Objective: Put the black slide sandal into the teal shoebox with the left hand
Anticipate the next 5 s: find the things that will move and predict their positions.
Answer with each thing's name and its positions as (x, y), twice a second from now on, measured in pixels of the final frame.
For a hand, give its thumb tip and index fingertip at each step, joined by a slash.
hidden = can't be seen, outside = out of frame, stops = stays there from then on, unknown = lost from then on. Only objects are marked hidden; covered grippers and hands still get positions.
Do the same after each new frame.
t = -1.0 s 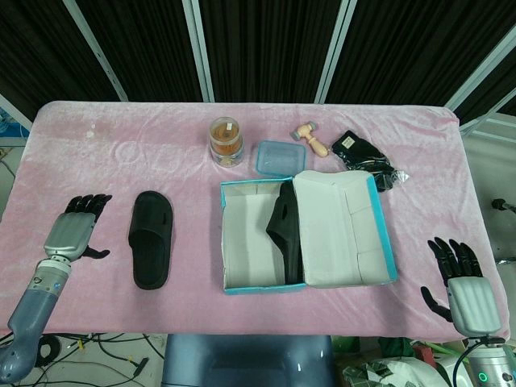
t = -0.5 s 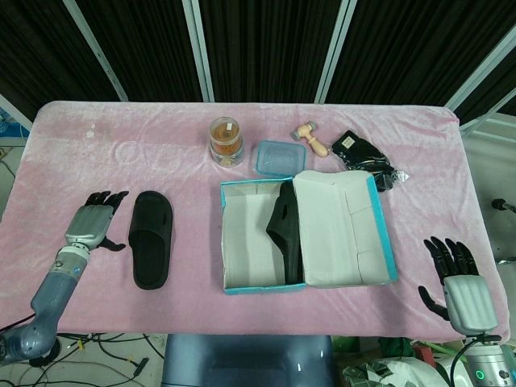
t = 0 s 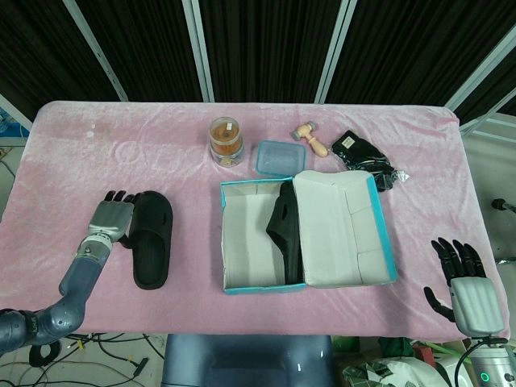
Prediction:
black slide sandal: (151, 239) (151, 239) (153, 244) (159, 236) (178, 217) (236, 207) (259, 219) (264, 235) (260, 244) (254, 242) (253, 241)
teal shoebox: (306, 231) (306, 231) (306, 231) (306, 231) (306, 231) (306, 231) (306, 231) (307, 234) (315, 244) stops
black slide sandal: (286, 231) (286, 231) (286, 231) (286, 231) (286, 231) (286, 231) (286, 231) (286, 234) (284, 244) stops
left robot hand: (134, 244)/(142, 193) (148, 240)/(163, 192) (154, 240)/(171, 194) (159, 233)/(169, 182) (173, 219)/(174, 157) (231, 217)/(235, 148) (256, 231)/(265, 165) (257, 239)/(273, 179) (254, 247)/(268, 189) (247, 245)/(261, 188) (211, 238)/(221, 181)
right robot hand: (426, 287)/(431, 240) (431, 288)/(439, 241) (432, 287)/(439, 240) (431, 286)/(438, 239) (427, 284)/(432, 237) (435, 286)/(443, 239) (442, 288)/(451, 240) (441, 288)/(450, 240) (441, 289)/(450, 241) (438, 287)/(446, 240) (440, 284)/(448, 237)

